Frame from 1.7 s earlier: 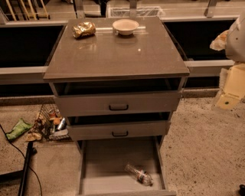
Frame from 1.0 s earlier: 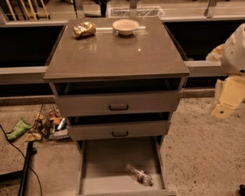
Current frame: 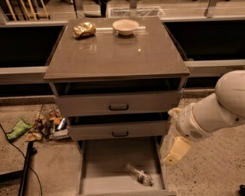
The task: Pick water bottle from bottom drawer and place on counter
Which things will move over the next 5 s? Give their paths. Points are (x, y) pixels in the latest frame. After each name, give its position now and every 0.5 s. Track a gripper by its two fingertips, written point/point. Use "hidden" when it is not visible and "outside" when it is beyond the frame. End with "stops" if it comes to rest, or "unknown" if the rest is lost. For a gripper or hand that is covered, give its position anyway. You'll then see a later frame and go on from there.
robot gripper: (163, 163)/(169, 113) (160, 163)/(168, 115) (155, 164)/(163, 120) (147, 167)/(156, 126) (140, 169)/(149, 132) (140, 170)/(150, 135) (141, 171)/(151, 138) (141, 173)/(151, 142) (139, 176)/(151, 149) (137, 179)/(148, 154) (134, 179)/(145, 157)

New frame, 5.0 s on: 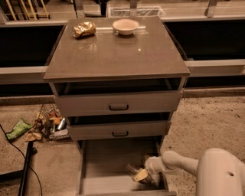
clear plastic water bottle: (139, 175) (139, 174) (139, 174) (140, 172) (140, 167) (141, 161) (143, 158) (147, 155) (148, 149) (146, 141) (145, 133)
robot gripper: (134, 179)/(145, 157) (134, 178)/(143, 160) (134, 176)/(141, 163) (134, 174)/(139, 163) (135, 170)/(139, 159) (136, 166)/(139, 154) (138, 163)/(141, 151) (143, 162)/(145, 147) (145, 157)/(146, 140) (143, 149)/(144, 133) (142, 142)/(142, 125)

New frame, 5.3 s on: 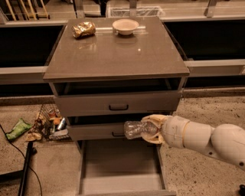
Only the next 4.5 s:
clear plastic water bottle: (145, 129) (143, 123) (141, 105) (134, 74) (133, 60) (136, 54) (139, 45) (133, 43) (130, 43) (127, 42)
robot gripper: (142, 137)/(142, 119) (141, 130)/(140, 112) (138, 114)/(137, 95) (134, 85)/(128, 63) (134, 72)/(126, 50) (138, 65)/(129, 44) (142, 55)/(132, 37) (137, 54)/(126, 36) (134, 52)/(123, 36) (131, 51)/(121, 35)

